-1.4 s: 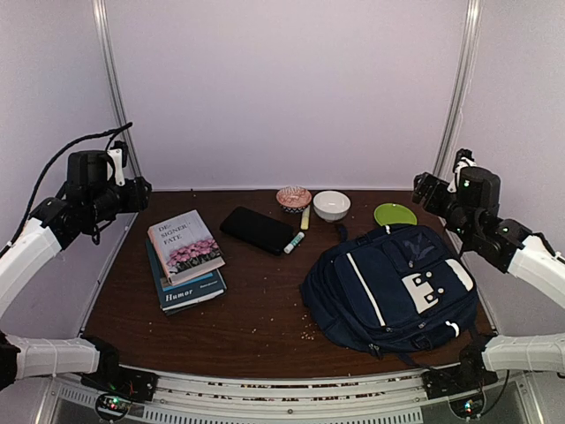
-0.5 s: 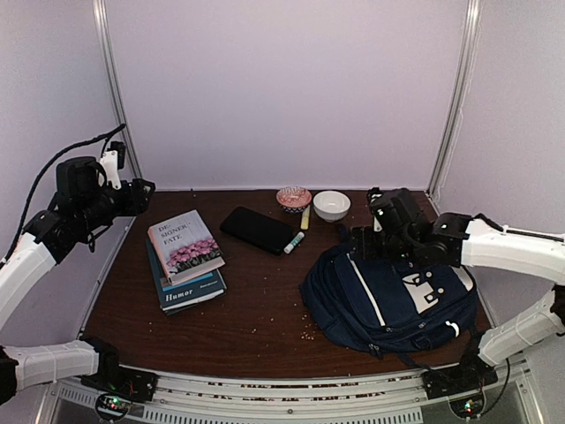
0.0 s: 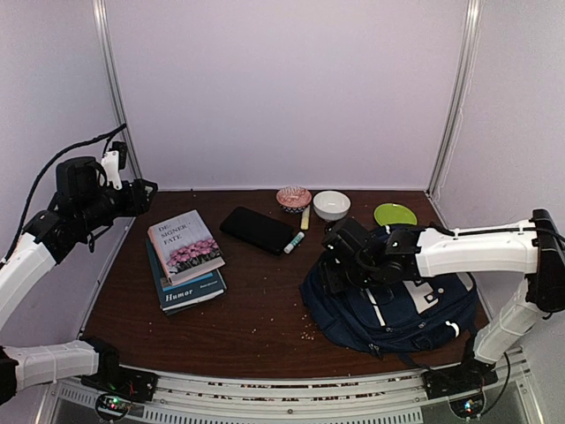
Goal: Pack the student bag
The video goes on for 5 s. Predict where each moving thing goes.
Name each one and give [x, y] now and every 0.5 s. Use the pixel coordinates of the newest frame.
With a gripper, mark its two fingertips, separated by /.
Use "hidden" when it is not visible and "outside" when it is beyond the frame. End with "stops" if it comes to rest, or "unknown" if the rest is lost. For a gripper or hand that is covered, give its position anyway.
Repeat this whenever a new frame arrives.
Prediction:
navy blue backpack: [390, 289] [389, 289] [387, 289] [384, 289] [379, 291] [379, 291] [378, 291] [378, 290] [373, 284] [371, 286] [369, 286]
left gripper: [157, 185]/[154, 191] [158, 186]/[155, 192] [159, 187]/[156, 193] [160, 187]/[156, 193] [172, 192]/[167, 198] [217, 218]/[210, 226] [245, 268]/[240, 274] [289, 293]/[284, 300] [322, 303]/[318, 309] [295, 318]/[290, 325] [291, 315]/[286, 321]
right gripper: [323, 277]/[332, 293] [317, 279]/[325, 294] [310, 280]/[318, 295] [311, 277]/[319, 292] [338, 281]/[349, 299] [365, 336]/[379, 354] [355, 339]/[368, 358] [355, 341]/[364, 354] [355, 318]/[362, 329] [325, 315]/[334, 328] [341, 331]/[352, 346]

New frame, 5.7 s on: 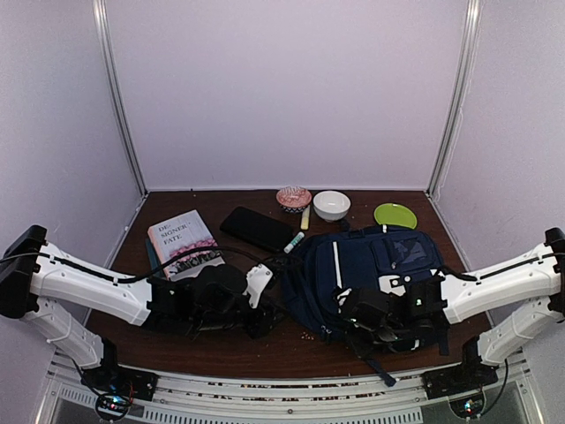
navy blue backpack: [366, 286] [363, 285] [360, 285] [358, 286] [357, 287] [357, 287] [357, 288] [359, 289] [364, 292] [365, 296] [365, 298]
left gripper: [288, 313]/[283, 319] [296, 310]/[292, 316] [307, 309]/[303, 316] [310, 310]/[305, 317] [311, 308]/[305, 316] [311, 304]/[307, 311] [308, 304]/[304, 310] [300, 305]/[297, 311] [295, 308]/[292, 313] [295, 320]/[292, 325] [295, 326]/[292, 330]
right gripper: [347, 339]/[360, 357] [345, 332]/[354, 345] [342, 328]/[349, 340] [338, 324]/[344, 336] [335, 322]/[341, 334] [335, 322]/[341, 334] [335, 323]/[341, 334] [339, 326]/[346, 337] [351, 336]/[357, 346] [332, 329]/[341, 343] [319, 328]/[330, 345]

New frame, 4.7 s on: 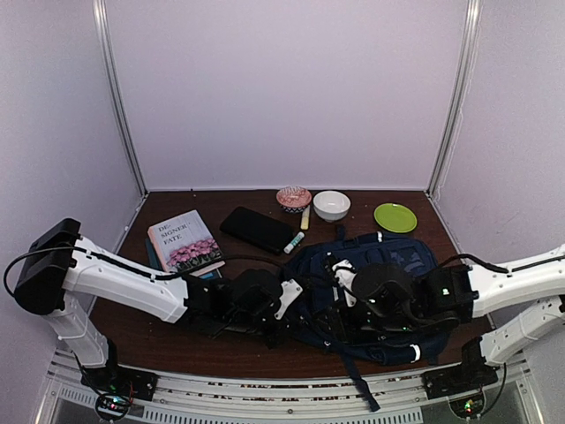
left gripper: [296, 325]/[292, 329] [295, 327]/[291, 331] [293, 328]/[290, 333] [287, 328]/[284, 334] [288, 324]/[284, 331] [290, 321]/[285, 327] [296, 323]/[291, 330] [301, 325]/[297, 331] [290, 320]/[285, 328] [282, 317]/[276, 326] [296, 323]/[292, 334]
right gripper: [323, 325]/[334, 342] [316, 329]/[328, 348] [318, 334]/[329, 352] [319, 336]/[329, 353] [319, 333]/[327, 347] [318, 329]/[325, 340] [318, 328]/[324, 339] [318, 327]/[324, 338] [318, 326]/[325, 338] [320, 326]/[327, 338] [329, 331]/[337, 341]

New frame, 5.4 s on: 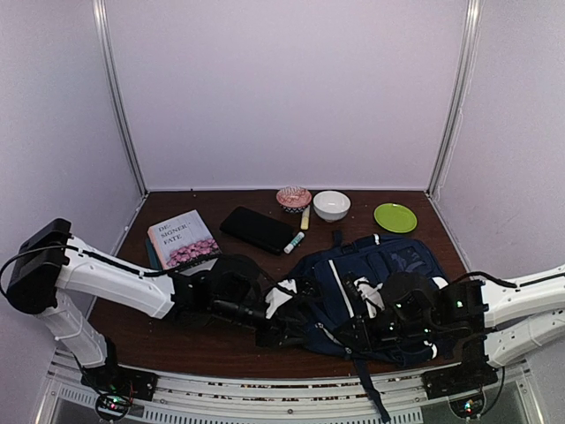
left gripper: [308, 328]/[305, 342] [312, 326]/[310, 341] [316, 326]/[313, 340] [317, 327]/[315, 337] [319, 328]/[316, 333] [316, 328]/[312, 334] [305, 317]/[301, 324] [306, 318]/[302, 329] [318, 325]/[313, 337] [327, 329]/[322, 341] [326, 328]/[323, 334]

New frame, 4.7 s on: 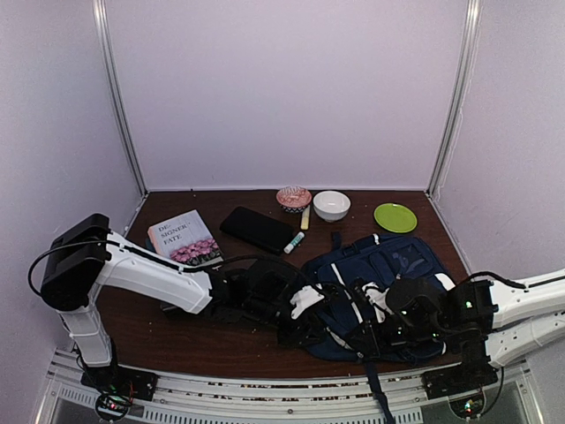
navy blue backpack: [377, 300] [377, 300] [377, 300] [377, 300] [377, 301] [376, 303] [376, 305] [377, 306] [381, 311] [386, 317] [387, 320]
left gripper: [328, 329]/[323, 340] [324, 326]/[321, 330] [317, 321]/[314, 325] [304, 311]/[302, 315] [293, 298]/[290, 301] [290, 300]/[288, 303] [289, 305]/[286, 309] [289, 308]/[286, 311] [295, 310]/[292, 314] [301, 314]/[299, 317] [305, 317]/[302, 320]
right gripper: [347, 338]/[355, 347] [347, 338]/[355, 347] [349, 337]/[357, 346] [351, 337]/[359, 347] [353, 341]/[361, 352] [341, 320]/[361, 341] [307, 316]/[324, 335] [305, 323]/[321, 340] [327, 334]/[342, 351] [343, 351]/[360, 369] [344, 374]/[363, 391]

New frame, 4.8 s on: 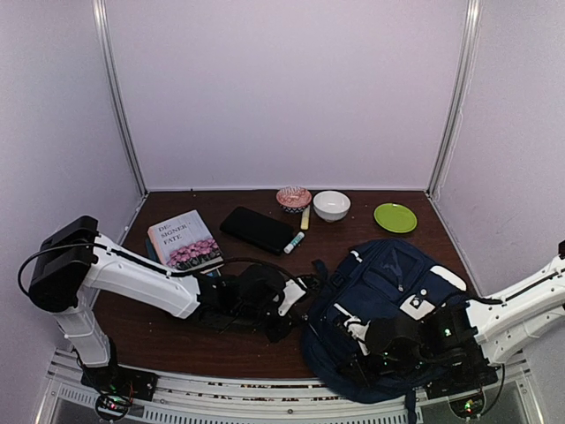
navy blue backpack: [387, 319] [388, 323] [391, 325] [386, 322] [373, 311] [366, 303] [367, 299] [367, 295] [369, 297] [370, 300] [371, 301]
left gripper: [304, 318]/[301, 322] [308, 315]/[305, 318] [315, 305]/[312, 310] [300, 304]/[294, 310] [268, 293]/[260, 303] [250, 287]/[243, 297] [264, 286]/[258, 295] [278, 284]/[272, 294] [288, 293]/[283, 302] [298, 303]/[293, 311] [305, 309]/[300, 317]
right gripper: [343, 368]/[361, 386] [346, 386]/[366, 403] [358, 388]/[376, 405] [345, 374]/[360, 392] [305, 332]/[318, 350] [291, 305]/[308, 324] [311, 297]/[326, 315] [332, 288]/[343, 307] [328, 300]/[341, 318] [323, 312]/[338, 331] [320, 321]/[336, 339]

